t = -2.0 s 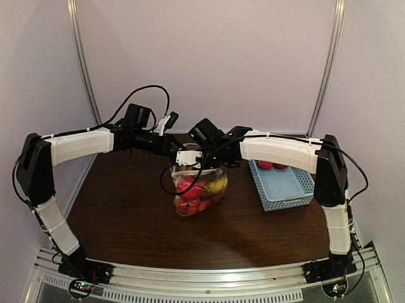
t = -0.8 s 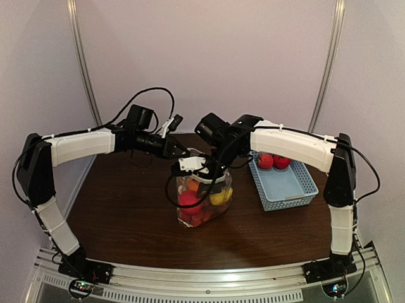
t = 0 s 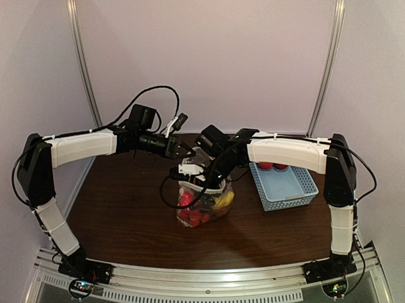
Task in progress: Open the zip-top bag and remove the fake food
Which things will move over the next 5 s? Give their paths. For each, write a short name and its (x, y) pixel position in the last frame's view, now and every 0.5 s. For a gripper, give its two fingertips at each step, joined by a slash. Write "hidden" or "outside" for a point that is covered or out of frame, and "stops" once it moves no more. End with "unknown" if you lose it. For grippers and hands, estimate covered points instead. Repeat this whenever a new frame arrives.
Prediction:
bright red apple: (189, 201) (193, 185) (206, 158) (238, 144) (271, 156) (269, 171) (268, 172) (271, 171) (275, 170) stops
robot's right gripper: (191, 209)/(190, 192) (194, 189)/(196, 170) (201, 175)/(204, 155) (240, 135)/(246, 119) (270, 163)/(279, 155) (263, 169)/(272, 162) (261, 172)/(273, 164) (255, 139)/(265, 126) (214, 163)/(216, 147) (216, 178)/(217, 164) (220, 185)/(222, 165)

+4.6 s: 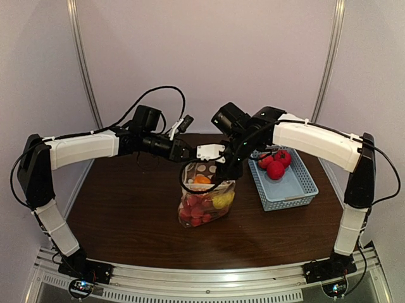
dark purple-red apple: (219, 181) hidden hidden hidden (221, 158) (248, 150) (275, 158) (292, 166) (291, 172) stops
robot's left gripper: (200, 157)/(200, 157) (200, 159)/(200, 159) (199, 161)/(200, 161) (199, 162)/(199, 162) (199, 152)/(199, 152) stops
robot's right gripper: (217, 180)/(217, 166) (220, 185)/(222, 165) (217, 186)/(220, 170) (212, 185)/(213, 169) (227, 166)/(228, 150) (264, 149)/(270, 139) (287, 161)/(295, 152) (290, 170)/(298, 161) (287, 174)/(294, 165) (286, 174)/(299, 158) (273, 124)/(283, 111)

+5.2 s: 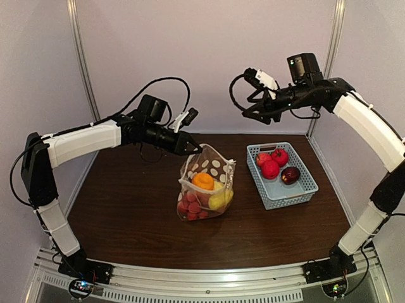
orange: (203, 182) (204, 182) (204, 181) (202, 181) (200, 180) (201, 173) (206, 165) (224, 145) (274, 159) (277, 177) (273, 181)
robot's left gripper: (202, 151)/(202, 151) (204, 153)/(204, 153) (204, 159)/(204, 159) (203, 159)/(203, 159) (201, 158)/(201, 157) (199, 158)/(199, 158) (197, 156)/(197, 156) stops
robot's right gripper: (244, 115)/(249, 101) (213, 174)/(211, 163) (211, 187)/(209, 172) (209, 194)/(208, 179) (202, 192)/(203, 176) (205, 184)/(207, 172) (210, 175)/(211, 162) (226, 141)/(230, 130) (275, 171)/(279, 161) (277, 184)/(281, 175) (272, 188)/(276, 178)

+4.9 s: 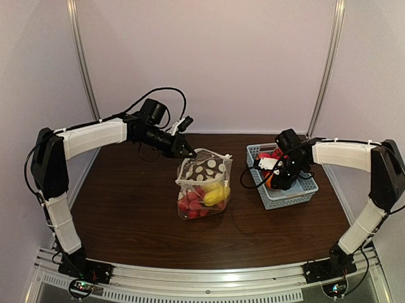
clear polka-dot zip-top bag: (204, 184) (204, 184) (204, 184) (205, 185) (206, 187) (207, 188) (208, 190) (210, 192) (210, 192) (211, 191) (209, 189)
elongated yellow fruit: (216, 196) (216, 196) (216, 196) (216, 197) (216, 199) (216, 202) (216, 204) (217, 203) (215, 197) (212, 191) (209, 179)
robot's left gripper: (195, 156)/(196, 156) (196, 156)/(196, 156) (196, 156)/(196, 156) (198, 157)/(198, 157) (202, 160)/(203, 160) (203, 160)/(203, 160) (206, 163)/(206, 163) (207, 166)/(207, 166) (207, 167)/(207, 167) (207, 165)/(207, 165) (207, 162)/(207, 162)
robot's right gripper: (273, 187)/(276, 178) (268, 188)/(273, 177) (265, 176)/(272, 161) (245, 137)/(250, 123) (211, 175)/(208, 164) (217, 196)/(211, 183) (215, 204)/(208, 190) (223, 212)/(213, 198) (218, 208)/(212, 198) (213, 197)/(209, 185) (206, 185)/(202, 172)

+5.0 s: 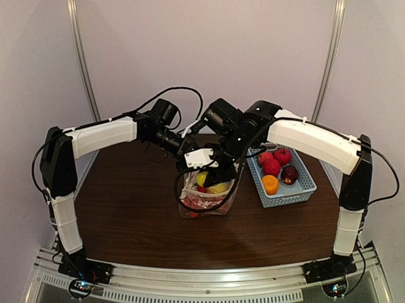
clear polka-dot zip-top bag: (209, 189) (209, 189) (208, 186) (207, 186) (206, 186) (206, 186) (207, 187) (206, 188) (207, 194) (207, 198) (206, 198)
elongated yellow fruit: (207, 180) (238, 161) (270, 157) (279, 168) (287, 179) (291, 186) stops
round pale yellow fruit: (217, 187) (215, 186) (212, 186) stops
robot's left gripper: (207, 162)/(207, 162) (204, 169)/(204, 170) (200, 163)/(200, 163) (196, 157)/(196, 157) (197, 162)/(198, 162) (198, 162)/(198, 162) (200, 164)/(200, 165) (201, 165)/(202, 165) (204, 171)/(205, 171) (210, 177)/(210, 177) (211, 179)/(212, 179)
robot's right gripper: (206, 186)/(202, 173) (216, 161)/(213, 148) (266, 160)/(268, 150) (279, 170)/(282, 163) (280, 180)/(284, 172) (279, 182)/(286, 172) (261, 160)/(266, 148) (220, 175)/(219, 163) (213, 195)/(212, 187) (220, 218)/(220, 205) (219, 210)/(220, 202)

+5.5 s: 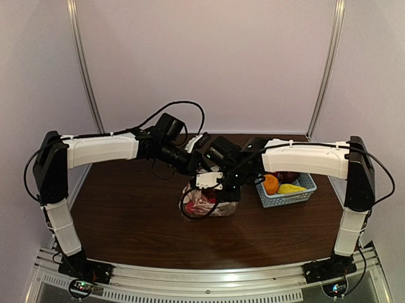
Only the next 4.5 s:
clear polka-dot zip-top bag: (208, 195) (208, 196) (210, 197) (211, 200) (214, 201) (215, 199) (212, 197) stops
bunch of small red fruits: (204, 199) (213, 193) (214, 193) (211, 184) (215, 162) (230, 140) (257, 141) (267, 146) (267, 151) (265, 158)
round pale yellow fruit: hidden hidden hidden (211, 211) (217, 211) (219, 215) (219, 214) stops
robot's left gripper: (212, 176)/(212, 176) (212, 176)/(212, 176) (209, 175)/(209, 175) (208, 175)/(208, 175) (207, 174)/(207, 174) (207, 174)/(207, 174) (202, 168)/(202, 168) stops
robot's right gripper: (220, 195)/(221, 192) (225, 180)/(225, 177) (234, 186)/(234, 183) (223, 171)/(222, 168) (232, 156)/(232, 153) (245, 130)/(245, 127) (280, 138)/(280, 136) (290, 140)/(291, 139) (279, 148)/(280, 147) (272, 150)/(278, 144)

